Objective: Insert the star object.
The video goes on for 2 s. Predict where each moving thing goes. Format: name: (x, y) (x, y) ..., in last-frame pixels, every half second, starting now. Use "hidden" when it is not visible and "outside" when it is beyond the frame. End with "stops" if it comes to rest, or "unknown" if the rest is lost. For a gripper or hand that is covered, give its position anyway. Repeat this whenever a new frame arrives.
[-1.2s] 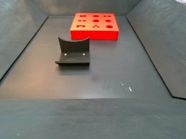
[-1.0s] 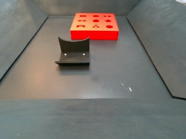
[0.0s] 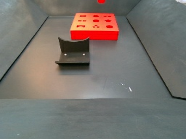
red star peg: (101, 1) (104, 5) (106, 9) (108, 11) (109, 12)

